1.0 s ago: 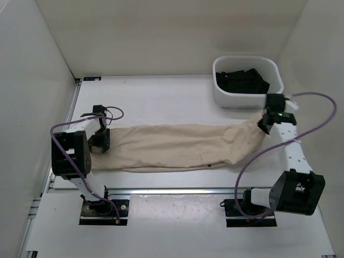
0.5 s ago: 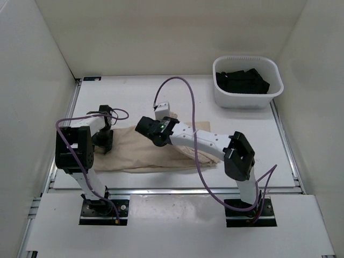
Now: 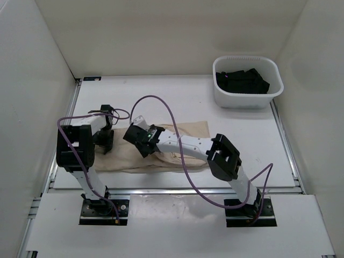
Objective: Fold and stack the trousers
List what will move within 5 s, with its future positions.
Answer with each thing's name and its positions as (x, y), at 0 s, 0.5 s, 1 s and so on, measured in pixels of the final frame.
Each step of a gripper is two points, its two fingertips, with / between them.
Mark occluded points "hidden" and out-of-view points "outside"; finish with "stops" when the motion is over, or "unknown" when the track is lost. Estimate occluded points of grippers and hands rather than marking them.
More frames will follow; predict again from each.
beige trousers: (155, 149) (155, 149) (155, 149) (155, 149) (155, 149) (158, 149) (199, 144) (181, 144) (176, 142) stops
robot's left gripper: (95, 151)/(105, 153) (95, 151)/(105, 153) (95, 151)/(105, 153) (94, 151)/(105, 153) (94, 151)/(105, 153) (96, 146)/(110, 147) (97, 132)/(114, 133) (98, 143)/(115, 143) (99, 147)/(115, 146) (125, 124)/(141, 125) (138, 147)/(152, 149)
robot's right gripper: (148, 150)/(160, 143) (169, 133)/(170, 133) (160, 154)/(160, 154) (155, 150)/(168, 141) (200, 151)/(216, 156) (212, 156)/(212, 156) (232, 125)/(232, 125) (164, 140)/(164, 140) (143, 133)/(154, 134) (185, 142)/(194, 143) (189, 152)/(205, 155)

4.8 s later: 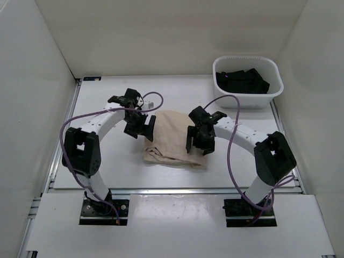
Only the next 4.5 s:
beige trousers: (175, 140) (176, 140) (175, 143) (169, 147) (169, 147) (168, 148) (166, 146) stops
robot's left gripper: (138, 138)/(152, 140) (145, 150)/(149, 151) (150, 145)/(150, 145) (139, 174)/(139, 174) (128, 164)/(135, 166) (141, 140)/(142, 141) (137, 134)/(141, 135) (104, 112)/(121, 113) (71, 165)/(89, 158) (68, 164)/(87, 157)
robot's right gripper: (188, 151)/(203, 154) (191, 159)/(206, 162) (190, 158)/(206, 162) (190, 159)/(206, 163) (193, 132)/(201, 133) (187, 125)/(187, 125) (197, 121)/(197, 121) (216, 123)/(232, 129) (238, 143)/(258, 151) (238, 150)/(258, 158)

